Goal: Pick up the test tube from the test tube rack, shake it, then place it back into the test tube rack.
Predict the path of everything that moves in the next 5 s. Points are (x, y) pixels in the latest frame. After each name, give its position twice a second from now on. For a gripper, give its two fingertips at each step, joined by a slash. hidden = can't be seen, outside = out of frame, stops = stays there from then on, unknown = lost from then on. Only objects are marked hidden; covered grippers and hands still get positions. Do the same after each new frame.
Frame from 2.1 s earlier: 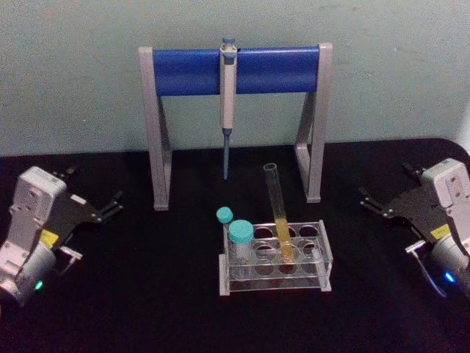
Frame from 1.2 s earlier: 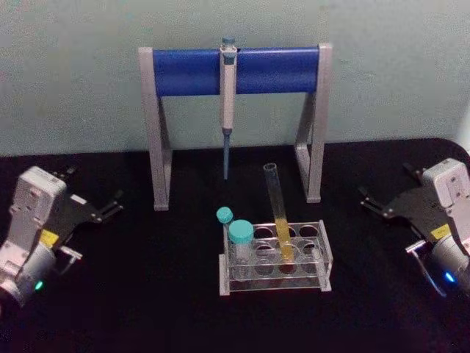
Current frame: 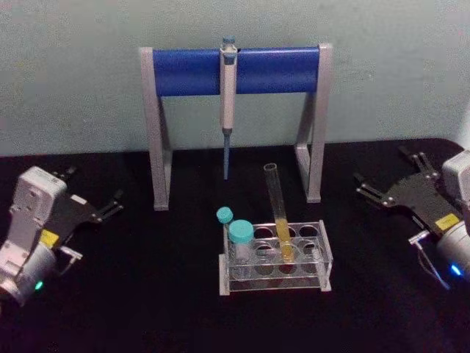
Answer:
glass test tube with yellow liquid: (279, 214) (279, 214) (279, 214) (279, 214) (279, 214) (279, 214) (280, 213) (280, 212) (281, 212) (284, 204) (287, 190)
robot's right gripper: (359, 174)/(401, 149) (323, 178)/(362, 147) (286, 195)/(318, 165) (266, 203)/(297, 173) (261, 205)/(291, 175) (262, 205)/(291, 175) (265, 200)/(287, 178) (274, 193)/(281, 185) (274, 193)/(281, 186) (279, 186)/(286, 179) (291, 158)/(300, 151)

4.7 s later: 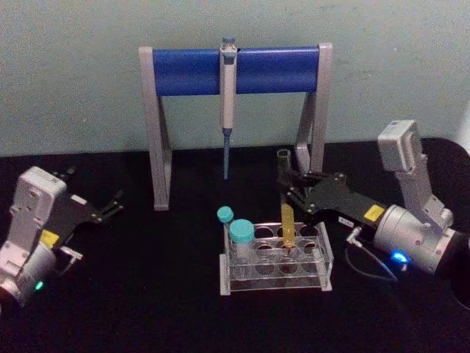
glass test tube with yellow liquid: (286, 199) (288, 184) (290, 168) (296, 159) (320, 176) (333, 184) (327, 180) (321, 176) (341, 172) (310, 151) (299, 167)
robot's right gripper: (283, 179)/(290, 171) (299, 144)/(308, 136) (306, 137)/(315, 129) (287, 143)/(295, 135) (311, 171)/(316, 161) (338, 151)/(346, 141) (320, 122)/(329, 115) (320, 147)/(326, 140) (342, 154)/(350, 146) (313, 131)/(321, 123) (292, 149)/(299, 141)

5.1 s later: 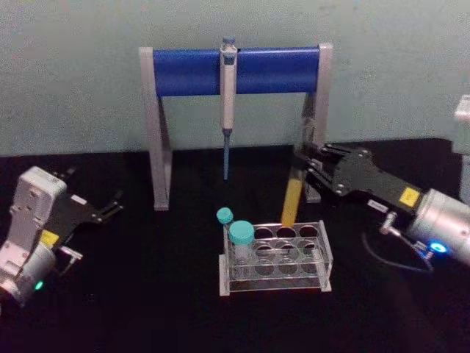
glass test tube with yellow liquid: (297, 172) (335, 163) (311, 159) (297, 173) (291, 187) (290, 191) (289, 196) (286, 204) (283, 209) (283, 211) (283, 213)
robot's right gripper: (301, 153)/(307, 145) (334, 143)/(342, 135) (309, 139)/(317, 131) (298, 154)/(305, 146) (291, 168)/(298, 160) (290, 171)/(296, 164) (288, 177)/(295, 170) (284, 184)/(291, 177) (281, 190)/(287, 183) (280, 194)/(286, 187) (279, 195)/(286, 188)

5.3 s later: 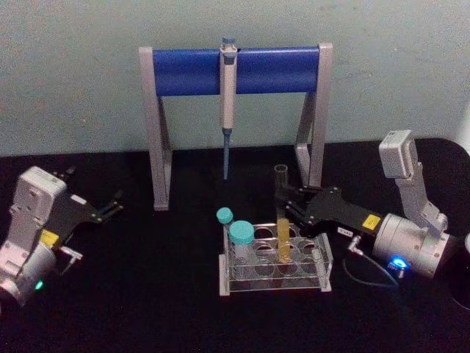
robot's right gripper: (279, 195)/(286, 188) (275, 198)/(288, 184) (269, 205)/(294, 178) (272, 195)/(299, 164) (330, 154)/(368, 134) (346, 197)/(384, 184) stops

